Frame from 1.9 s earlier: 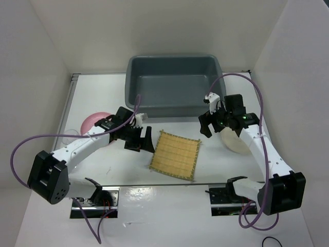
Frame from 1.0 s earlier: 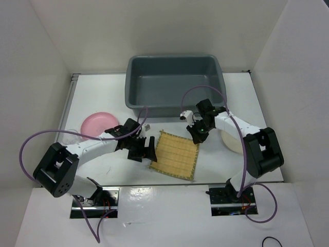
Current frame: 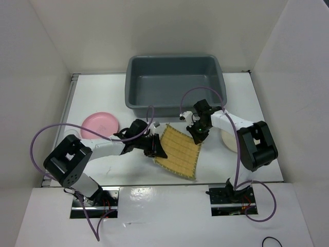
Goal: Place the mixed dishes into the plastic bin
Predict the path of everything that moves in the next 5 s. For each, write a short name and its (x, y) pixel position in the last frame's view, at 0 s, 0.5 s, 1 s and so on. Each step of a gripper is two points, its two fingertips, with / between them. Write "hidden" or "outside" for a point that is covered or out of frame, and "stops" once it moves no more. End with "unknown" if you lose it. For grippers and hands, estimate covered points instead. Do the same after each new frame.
square woven bamboo tray: (178, 152) (175, 148) (194, 91) (189, 86) (191, 87) (192, 89) stops
pink plate: (100, 129) (100, 129) (100, 129) (100, 129) (100, 129) (100, 129) (100, 129) (100, 129) (100, 131) (100, 134) (114, 98)
robot's left gripper: (165, 158)/(166, 157) (158, 160)/(159, 160) (178, 97)/(179, 96) (178, 82)/(179, 82) (184, 94)/(187, 90) (172, 87)/(182, 80) (114, 74)/(133, 69) (107, 129)/(125, 127) (111, 135)/(128, 134) (119, 134)/(120, 134) (121, 85)/(121, 85)
robot's right gripper: (195, 143)/(195, 143) (203, 132)/(203, 132) (247, 119)/(247, 119) (252, 120)/(252, 120) (252, 120)/(252, 120) (251, 120)/(251, 120) (250, 119)/(251, 119) stops

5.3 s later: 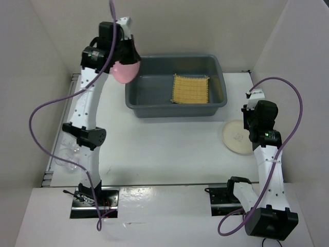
pink plate: (125, 67) (173, 79) (189, 83) (189, 83) (194, 89) stops
cream plate: (240, 137) (240, 137) (240, 137) (240, 137) (240, 137) (240, 137) (240, 137) (240, 137) (244, 131) (257, 111) (222, 95)
robot's left gripper: (141, 59)/(141, 59) (194, 93)/(194, 93) (200, 95)/(200, 95) (195, 81)/(201, 84) (191, 82)/(205, 89) (153, 99)/(173, 107) (134, 122)/(153, 130) (122, 127)/(141, 135) (89, 129)/(109, 134) (84, 131)/(103, 135) (82, 131)/(101, 135)
robot's right gripper: (247, 119)/(251, 118) (247, 119)/(251, 118) (247, 119)/(250, 119) (246, 120)/(249, 120) (244, 120)/(251, 119) (253, 136)/(267, 136) (258, 155)/(268, 155) (259, 149)/(270, 150) (251, 145)/(259, 146) (269, 127)/(269, 127) (245, 56)/(245, 56)

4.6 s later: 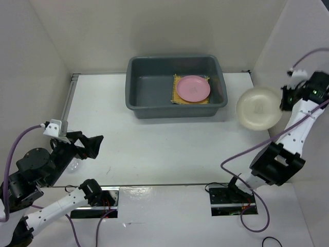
cream plate: (259, 108) (214, 93) (189, 85) (190, 88) (193, 86) stops
robot's left gripper: (83, 131)/(103, 135) (81, 131)/(101, 135) (84, 129)/(105, 130) (74, 130)/(95, 129) (71, 129)/(93, 126) (99, 118)/(120, 114) (78, 120)/(92, 109) (75, 134)/(88, 122) (75, 129)/(88, 119) (62, 131)/(75, 119) (67, 139)/(80, 127)
robot's right gripper: (280, 106)/(280, 106) (237, 60)/(237, 60) (199, 73)/(199, 73) (202, 77)/(203, 76) (205, 68)/(218, 60) (219, 133)/(233, 125) (244, 123)/(267, 122) (244, 133)/(267, 130) stops

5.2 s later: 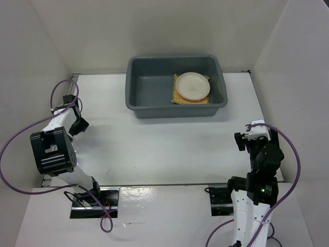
clear plastic cup: (69, 143) (81, 113) (133, 83) (157, 97) stops
clear plastic cup: hidden hidden (67, 159) (67, 159) (67, 159) (67, 159) (67, 159) (67, 159) (70, 155) (75, 141) (118, 91)
robot's left gripper: (71, 141)/(82, 132) (87, 107)/(87, 107) (143, 82)/(143, 82) (161, 96)/(162, 96) (156, 102)/(157, 102) (118, 67)/(139, 65) (65, 140)/(79, 127) (66, 150)/(76, 136) (72, 149)/(80, 139) (77, 137)/(77, 137) (117, 57)/(117, 57)

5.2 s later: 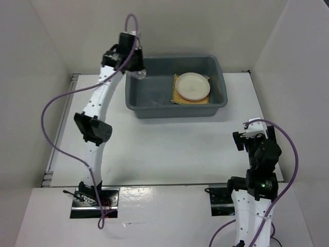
clear plastic cup: (136, 71) (150, 90) (151, 88) hidden (141, 93) (141, 95) (141, 98) stops
robot's left gripper: (142, 67)/(142, 67) (155, 84)/(155, 84) (155, 78)/(155, 78) (153, 75)/(153, 75) (144, 80)/(144, 80) (145, 91)/(145, 91) (139, 92)/(150, 94) (146, 85)/(160, 87) (152, 88)/(164, 90) (155, 93)/(162, 94) (162, 92)/(164, 92)

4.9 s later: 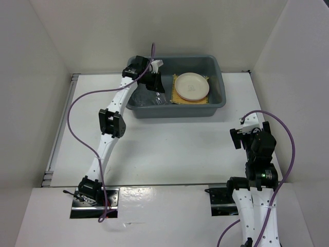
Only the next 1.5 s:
robot's left gripper: (162, 92)/(164, 92) (161, 89)/(161, 89) (167, 90)/(168, 90) (156, 76)/(171, 80)

